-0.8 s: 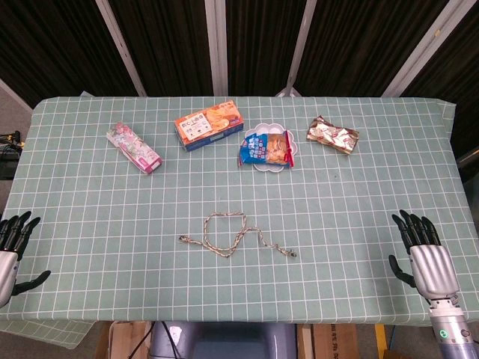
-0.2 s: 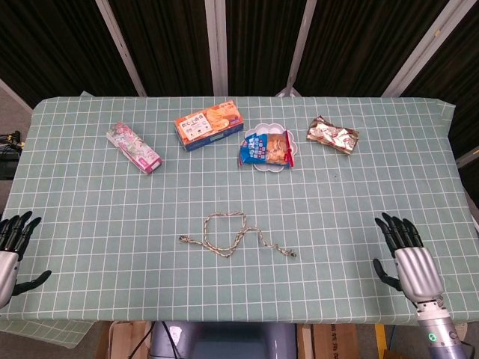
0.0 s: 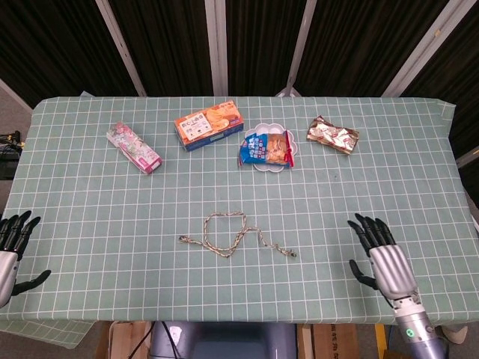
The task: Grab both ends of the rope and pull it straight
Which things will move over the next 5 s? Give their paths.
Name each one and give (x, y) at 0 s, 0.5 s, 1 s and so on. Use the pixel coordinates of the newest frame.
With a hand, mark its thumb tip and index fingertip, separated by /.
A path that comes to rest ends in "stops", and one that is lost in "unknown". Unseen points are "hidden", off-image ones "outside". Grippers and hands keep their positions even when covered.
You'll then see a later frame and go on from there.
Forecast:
left robot hand: (49, 271)/(40, 218) (51, 271)/(41, 217) (51, 269)/(42, 216) (52, 270)/(43, 216) (52, 269)/(43, 216) (52, 269)/(43, 216) (59, 268)/(52, 215) (105, 255)/(110, 224) (149, 249)/(155, 230) (184, 246)/(189, 234) (191, 243)/(194, 237)
right robot hand: (351, 260)/(348, 221) (298, 257)/(292, 238) (277, 263)/(272, 248) (282, 257)/(279, 246) (279, 255)/(278, 247) (281, 253)/(281, 248) (281, 255)/(281, 251) (285, 253)/(286, 249) (291, 251)/(292, 247) (296, 249)/(298, 245) (300, 247)/(301, 243)

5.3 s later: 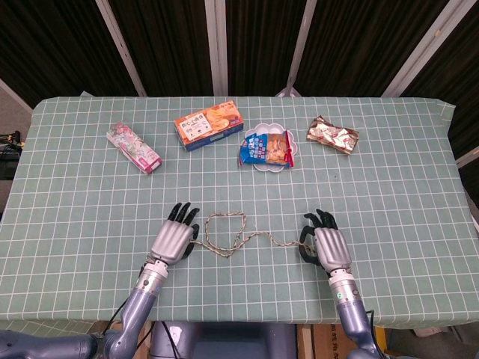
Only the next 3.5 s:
beige braided rope: (244, 236) (245, 236) (245, 234) (241, 230) (234, 234) (234, 237) (232, 239) (230, 239)
left robot hand: (192, 242)/(195, 239) (193, 242)/(194, 239) (180, 236)/(181, 232) (143, 225)/(144, 221) (93, 226)/(94, 222) (89, 235)/(90, 231) (91, 240)/(93, 229) (88, 253)/(89, 214)
right robot hand: (301, 246)/(302, 242) (302, 245)/(303, 242) (313, 242)/(314, 238) (338, 235)/(339, 231) (368, 237)/(370, 233) (374, 240)/(375, 235) (370, 241)/(371, 228) (371, 243)/(376, 206)

